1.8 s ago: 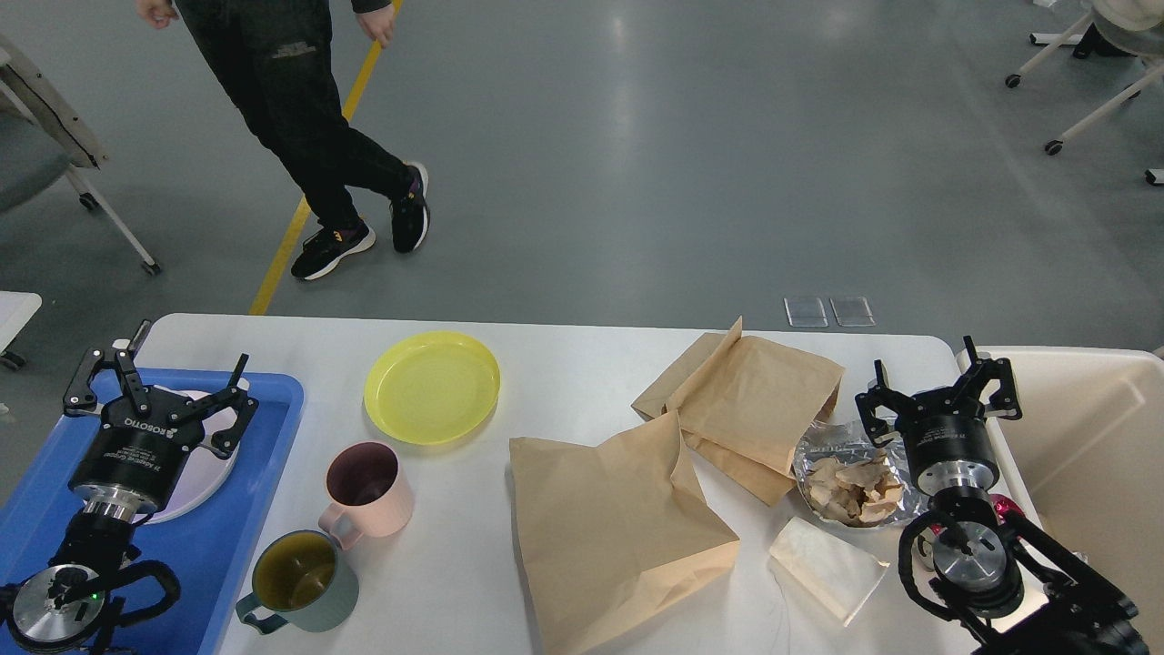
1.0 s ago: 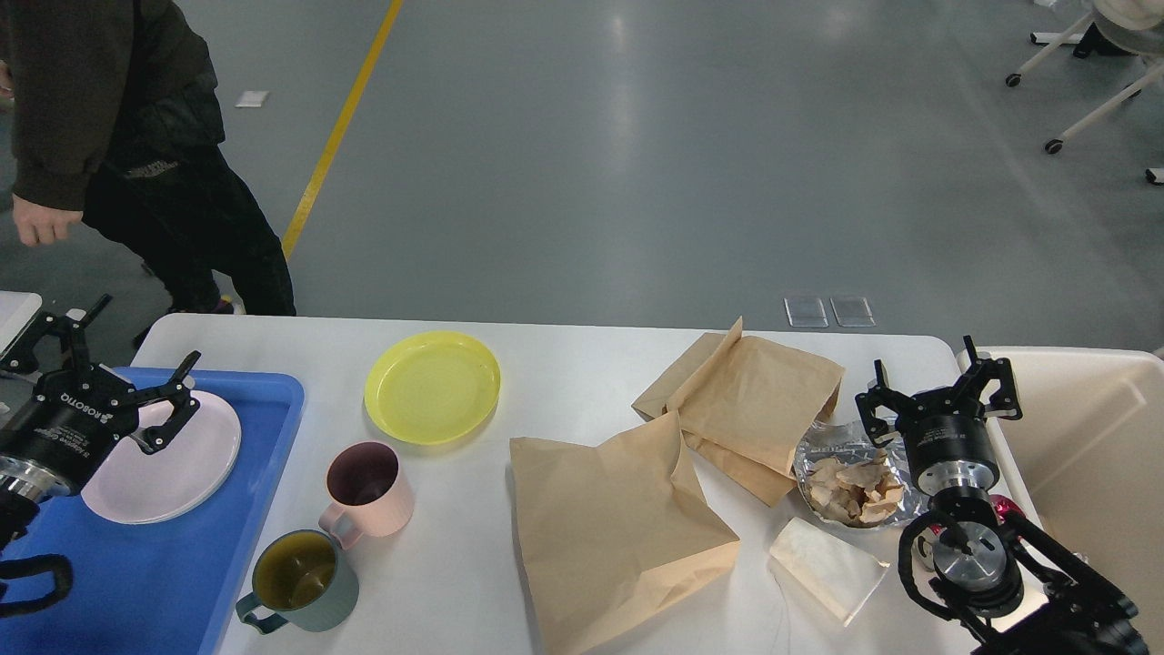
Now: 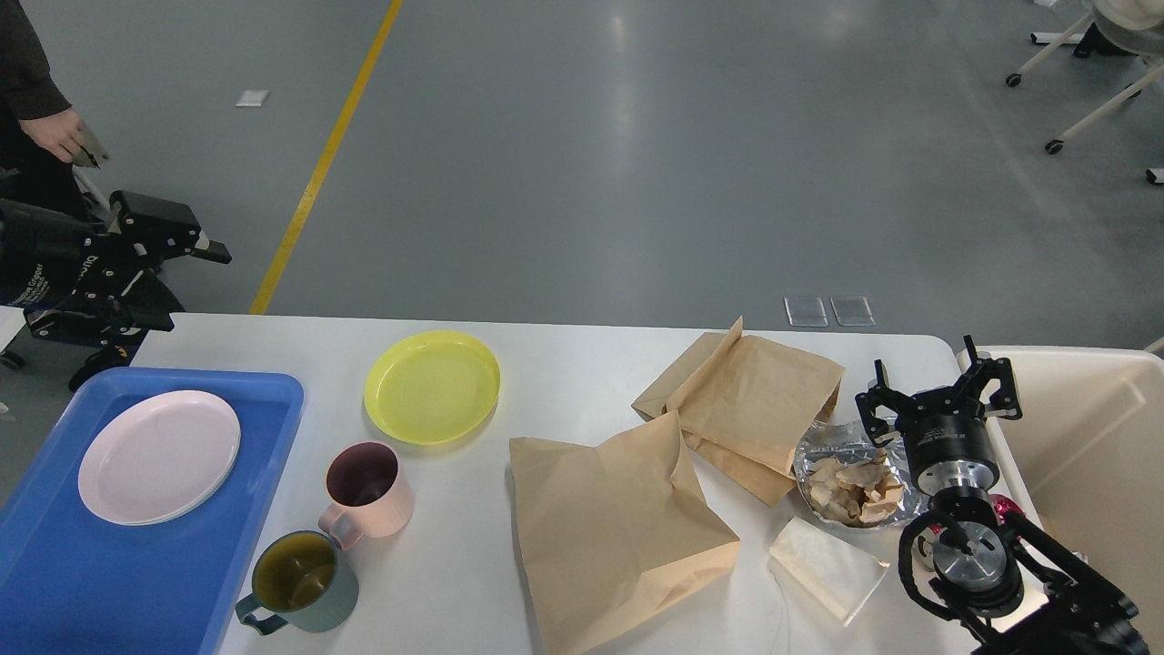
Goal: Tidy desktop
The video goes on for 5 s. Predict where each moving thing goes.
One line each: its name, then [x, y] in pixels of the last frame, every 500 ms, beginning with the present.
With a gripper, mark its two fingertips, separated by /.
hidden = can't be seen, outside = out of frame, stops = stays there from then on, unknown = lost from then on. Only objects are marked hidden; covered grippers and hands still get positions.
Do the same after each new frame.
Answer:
dark green mug: [302, 582] [302, 582] [302, 582] [302, 582] [302, 582] [302, 582] [303, 582] [305, 582] [275, 531] [238, 468] [143, 440]
robot's left gripper: [234, 270]/[166, 320] [314, 295]/[202, 305] [310, 333]/[188, 352] [272, 443]/[168, 460] [289, 545]/[201, 569] [317, 572]/[242, 591] [300, 581]/[275, 587] [276, 593]/[276, 593] [247, 586]/[247, 586] [197, 472]/[197, 472] [125, 436]/[125, 436]

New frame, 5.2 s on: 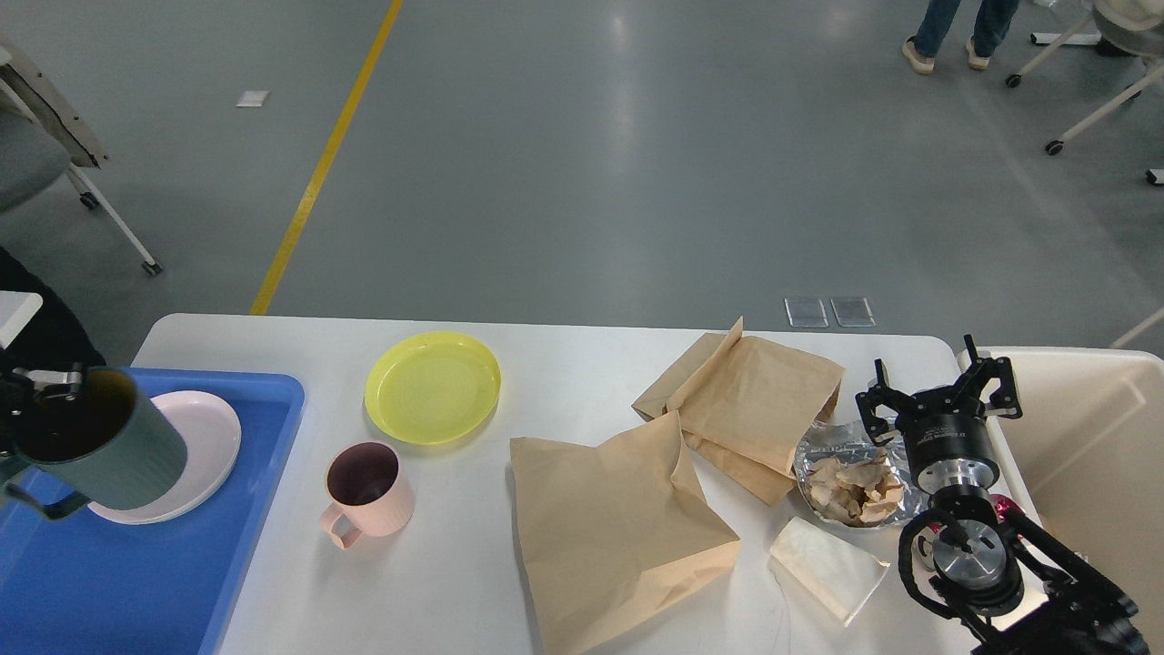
dark green mug: [93, 442] [1, 538] [0, 578] [16, 584] stops
robot's left gripper: [51, 460]/[51, 460] outside outside outside outside [213, 342]/[106, 361] [409, 321]/[294, 331] [338, 396]/[238, 419] [337, 468]/[255, 492] [344, 464]/[268, 487] [375, 475]/[306, 497]

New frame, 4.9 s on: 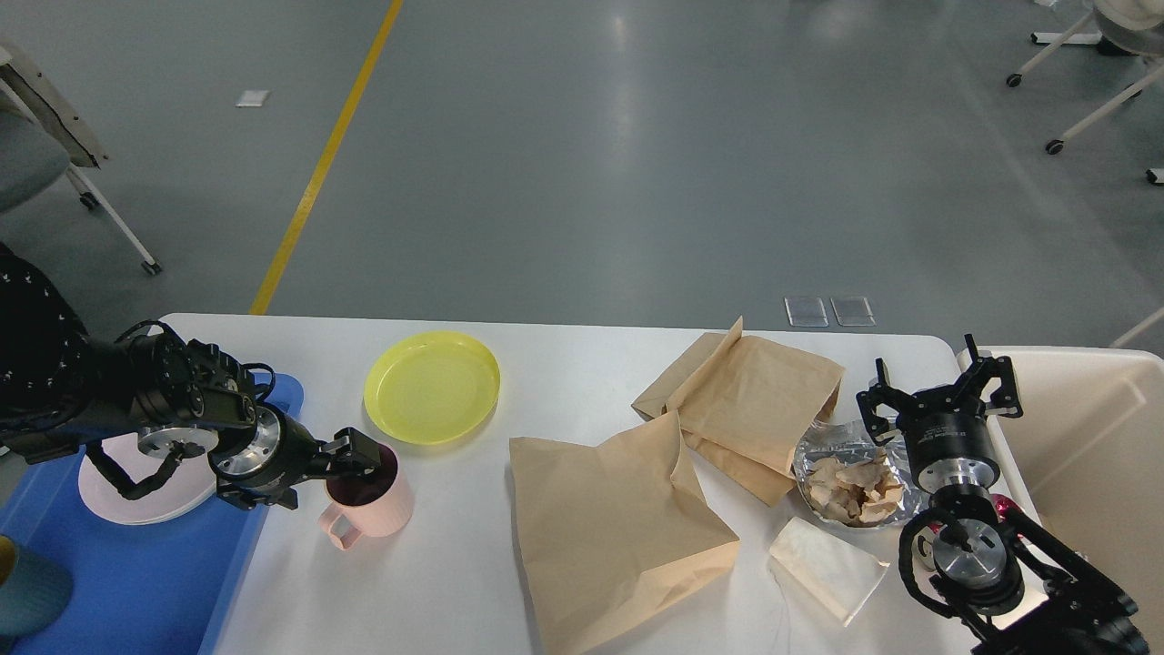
pink mug: [367, 493] [367, 493] [351, 501] [337, 504] [296, 434] [199, 395] [120, 373] [86, 483] [110, 550] [141, 577] [142, 581]
robot's left gripper: [372, 478]/[302, 502] [377, 480]/[310, 503] [340, 499]/[335, 501] [309, 515]/[309, 515] [264, 431]/[264, 431] [193, 345]/[193, 345] [44, 414]/[44, 414] [32, 530]/[32, 530] [101, 570]/[101, 570] [141, 574]/[58, 611] [85, 552]/outside

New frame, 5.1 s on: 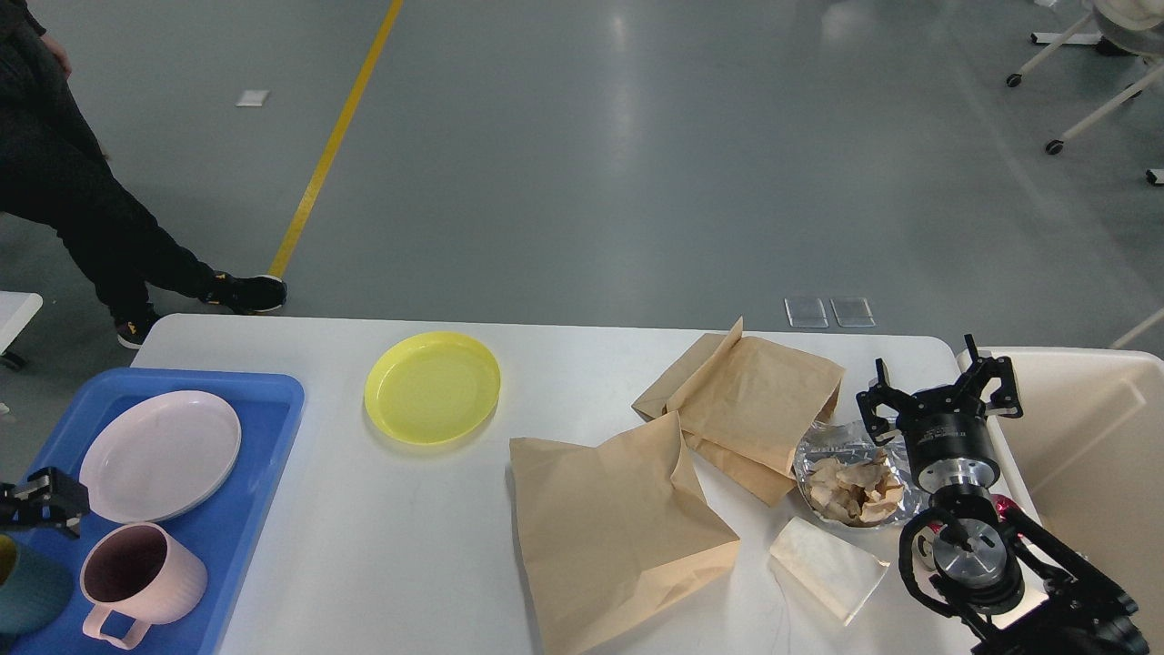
robot's left gripper: [69, 528]/outside [188, 367]/[74, 393] [374, 356]/[256, 377] [393, 325]/[293, 353] [389, 371]/[339, 437] [385, 371]/[350, 431] [399, 387]/[375, 442] [407, 411]/[393, 444] [409, 436]/[404, 449] [410, 444]/[409, 449] [414, 461]/[414, 461]

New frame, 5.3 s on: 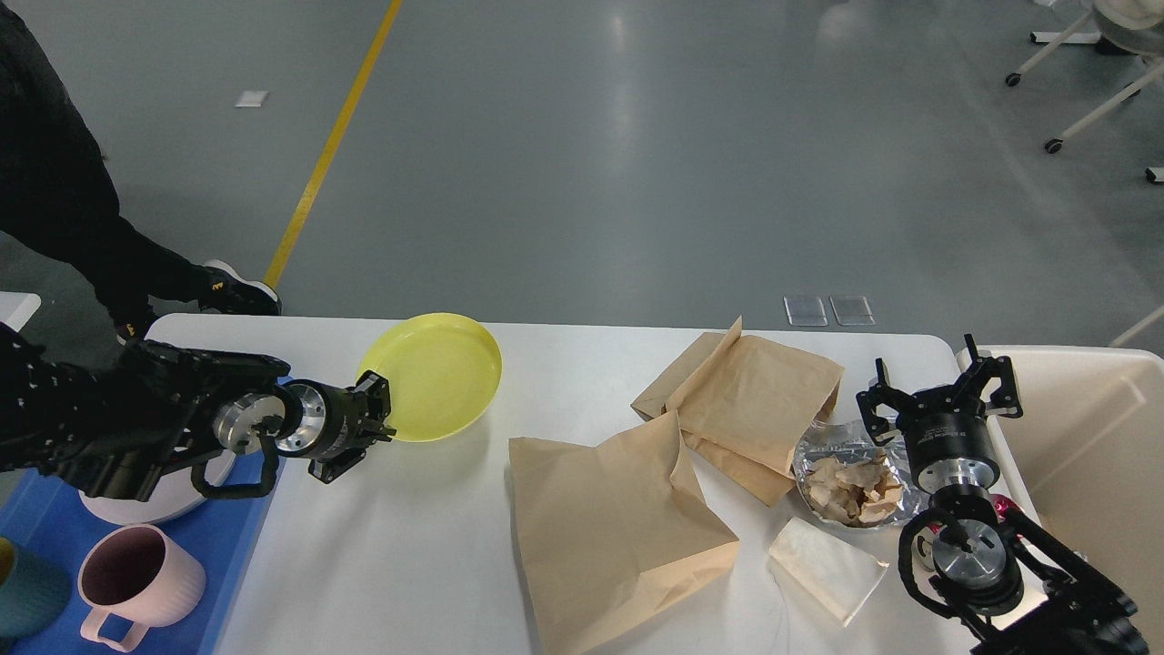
yellow plate: [429, 377] [405, 311] [276, 323] [122, 385] [107, 424] [133, 432] [133, 436] [115, 435] [92, 428] [99, 422] [118, 419]
robot's left gripper: [378, 427]/[378, 427] [341, 371]/[341, 371] [207, 367]/[207, 367] [5, 467]/[5, 467] [58, 491]/[58, 491] [106, 480]/[79, 519] [90, 462]/[44, 530] [47, 462]/[6, 525] [48, 448]/[2, 520] [35, 443]/outside [82, 436]/[39, 507]

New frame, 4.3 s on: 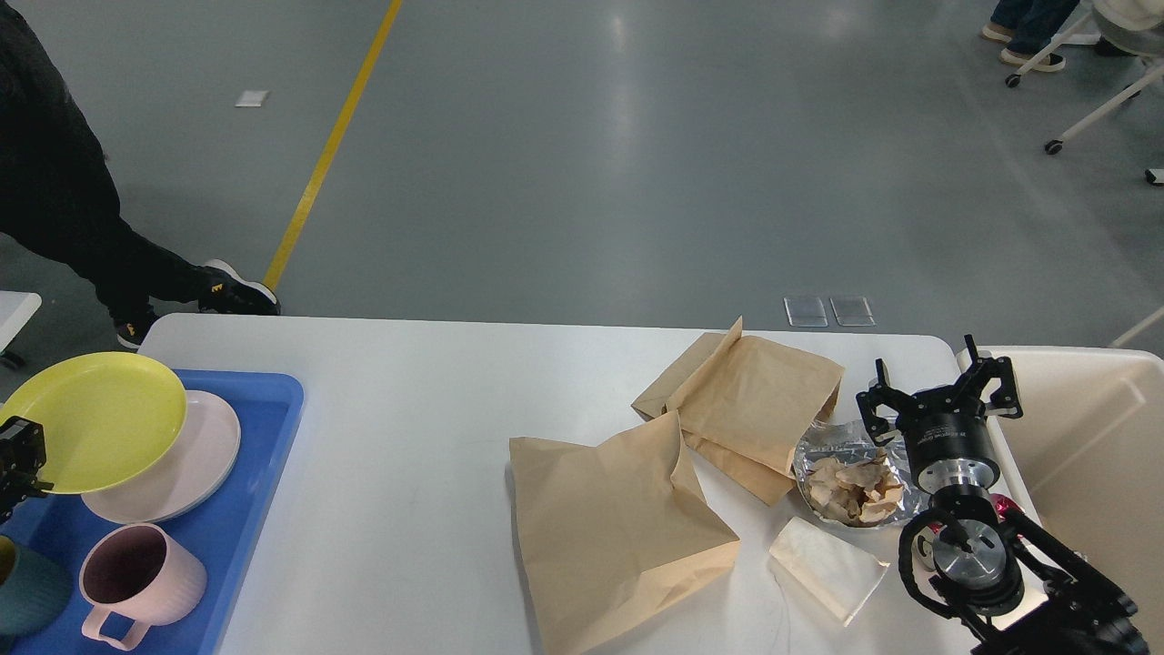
yellow plate: [91, 424] [110, 420] [129, 417] [132, 432] [134, 443] [141, 451] stops
robot's left gripper: [57, 454]/[12, 525] [68, 436]/[25, 509] [99, 446]/[52, 516] [78, 472]/[51, 508] [75, 457]/[27, 522] [89, 414]/[40, 484] [110, 243]/[112, 323] [151, 157]/[220, 223] [166, 238]/[250, 279] [120, 243]/[211, 277] [63, 268]/[162, 295]

